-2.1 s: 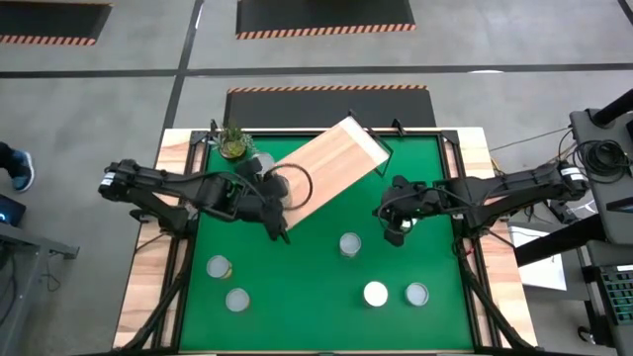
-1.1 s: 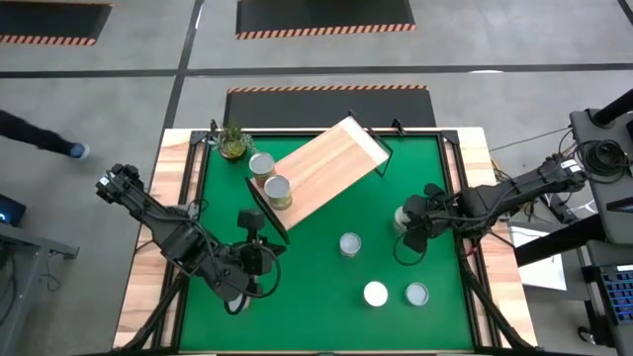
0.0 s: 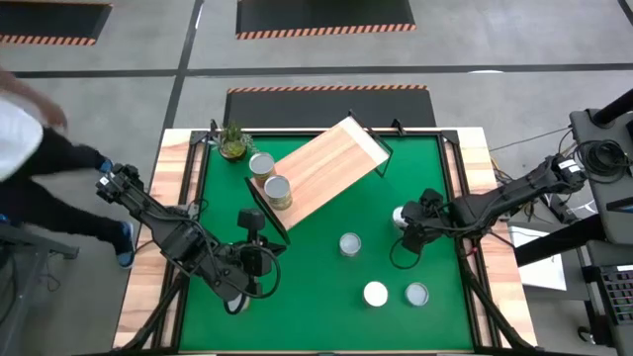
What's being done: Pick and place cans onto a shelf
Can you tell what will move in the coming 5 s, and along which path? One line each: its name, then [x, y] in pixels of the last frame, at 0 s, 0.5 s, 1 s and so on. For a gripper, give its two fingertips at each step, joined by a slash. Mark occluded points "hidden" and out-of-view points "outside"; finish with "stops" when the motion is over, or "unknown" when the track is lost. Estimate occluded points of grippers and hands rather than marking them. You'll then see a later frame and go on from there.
tall can with yellowish label: [263, 168] [263, 168] [263, 168] [263, 168] [263, 168] [263, 168] [263, 168] [263, 168] [265, 173] [267, 177] [269, 179]
tall can with silver lid: [403, 218] [387, 201] [366, 175] [336, 166] [307, 156] stops
robot's left gripper: [286, 246]/[286, 246] [284, 208]/[284, 208] [266, 159]/[266, 159] [263, 165]/[263, 165] [265, 165]/[265, 165] [269, 172]/[269, 172] [266, 162]/[266, 162] [267, 170]/[267, 170] [270, 170]/[270, 170] [265, 163]/[265, 163] [269, 170]/[269, 170]
robot's right gripper: [401, 228]/[408, 212] [393, 222]/[400, 204] [366, 185]/[372, 164] [326, 162]/[329, 142] [309, 160]/[311, 141] [311, 165]/[312, 145] [314, 163]/[315, 141] [333, 169]/[332, 144] [346, 176]/[344, 149] [345, 181]/[343, 156] [345, 188]/[343, 163]

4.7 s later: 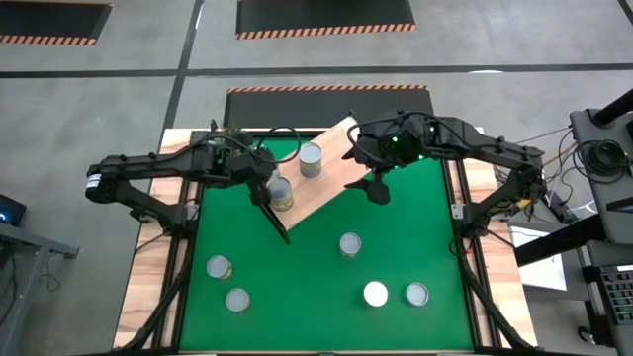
tall can with yellowish label: [280, 194] [283, 199] [285, 202] stops
tall can with silver lid: [310, 160] [310, 160] [310, 160] [310, 160] [310, 160] [310, 160] [308, 165] [308, 168] [309, 169] stops
robot's left gripper: [268, 167]/[268, 167] [269, 172]/[269, 172] [270, 178]/[270, 178] [270, 173]/[270, 173] [274, 185]/[274, 185] stops
robot's right gripper: [345, 185]/[343, 160] [345, 188]/[343, 163] [346, 190]/[343, 166] [337, 170]/[340, 147] [333, 136]/[338, 115] [317, 132]/[318, 125] [313, 147]/[313, 146] [313, 155]/[312, 155] [307, 158]/[307, 158] [316, 166]/[316, 166] [308, 159]/[308, 159]

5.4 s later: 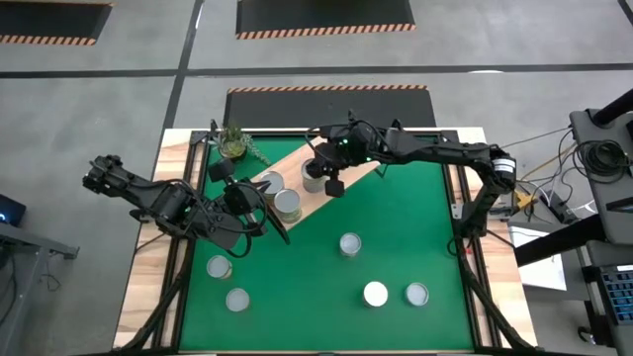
small can with red label: [349, 245] [349, 245] [349, 245] [349, 245] [349, 245] [349, 245] [349, 245] [349, 245] [347, 246] [351, 239] [353, 199]
robot's left gripper: [270, 182]/[270, 182] [270, 182]/[270, 182] [270, 182]/[270, 182] [271, 183]/[271, 183] [277, 217]/[277, 217] [278, 223]/[278, 223] [278, 223]/[278, 223] [278, 222]/[278, 222] [277, 220]/[277, 220] [276, 215]/[276, 215] [268, 207]/[268, 207]
robot's right gripper: [308, 171]/[308, 170] [310, 180]/[310, 179] [312, 179]/[312, 179] [313, 175]/[313, 175] [341, 238]/[341, 238] [363, 258]/[363, 258] [358, 246]/[359, 241] [354, 256]/[356, 233] [350, 256]/[351, 238] [356, 249]/[356, 232] [358, 205]/[360, 187]

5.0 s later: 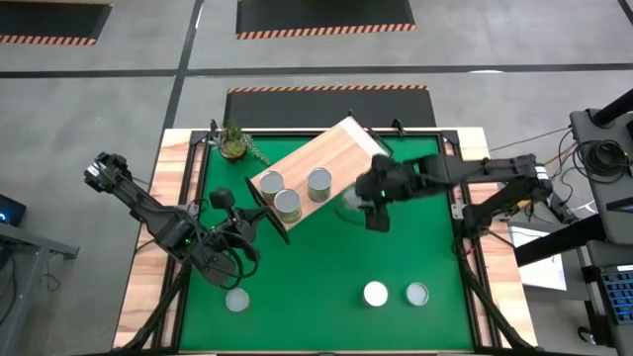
small can with red label: [353, 199] [350, 185] [347, 172] [345, 164] [344, 161] [343, 157] [340, 153] [337, 151] [333, 157] stops
robot's right gripper: [358, 205]/[360, 187] [355, 170]/[355, 154] [349, 174]/[348, 156] [356, 169]/[357, 149] [350, 179]/[350, 175] [355, 155]/[355, 155] [348, 148]/[348, 148] [339, 144]/[339, 144] [345, 155]/[345, 155] [341, 153]/[341, 153] [330, 156]/[330, 156]

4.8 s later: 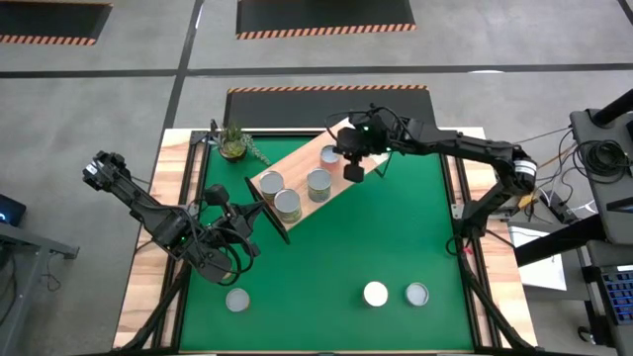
can with green and orange label: [220, 268] [220, 268] [220, 268] [220, 268] [220, 268] [220, 268] [220, 268] hidden [218, 278] [220, 294] [276, 296]
can with grey lid: [237, 300] [237, 300] [237, 300] [237, 300] [237, 300] [237, 300] [237, 300] [237, 300] [237, 300] [246, 310] [251, 316]
robot's left gripper: [265, 201]/[265, 201] [265, 201]/[265, 201] [265, 201]/[265, 201] [267, 205]/[267, 205] [217, 233]/[217, 233] [223, 261]/[223, 262] [206, 261]/[220, 267] [208, 260]/[229, 269] [215, 266]/[232, 273] [215, 300]/[229, 312] [267, 289]/[276, 311]
robot's right gripper: [333, 151]/[333, 150] [337, 150]/[337, 150] [340, 148]/[340, 148] [342, 150]/[342, 150] [358, 197]/[358, 197] [362, 218]/[362, 217] [362, 219]/[362, 218] [363, 222]/[363, 221] [364, 223]/[364, 222] [374, 220]/[374, 220] [386, 215]/[386, 215]

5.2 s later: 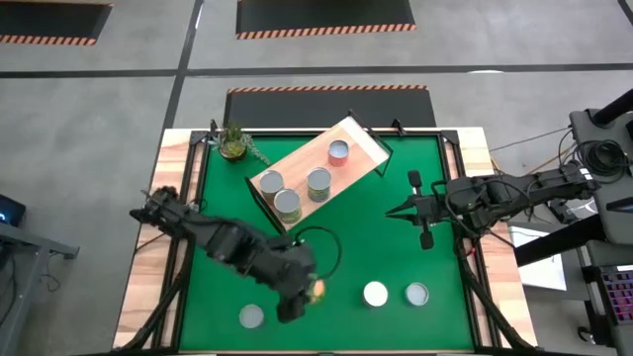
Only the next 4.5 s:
can with green and orange label: [312, 290] [337, 247] [351, 234] hidden hidden hidden hidden [352, 220] [355, 199] [358, 171]
robot's left gripper: [304, 275]/[308, 299] [332, 218]/[336, 242] [349, 228]/[351, 251] [347, 225]/[348, 247] [346, 225]/[348, 247] [348, 225]/[348, 247] [349, 224]/[349, 247] [350, 216]/[348, 247] [313, 211]/[319, 243] [297, 216]/[303, 248]
robot's right gripper: [385, 215]/[385, 215] [385, 215]/[385, 215] [385, 214]/[385, 214] [376, 233]/[374, 228] [362, 245]/[356, 220] [353, 246]/[347, 225] [352, 244]/[347, 226] [356, 238]/[351, 220] [359, 207]/[359, 190] [357, 176]/[365, 161]

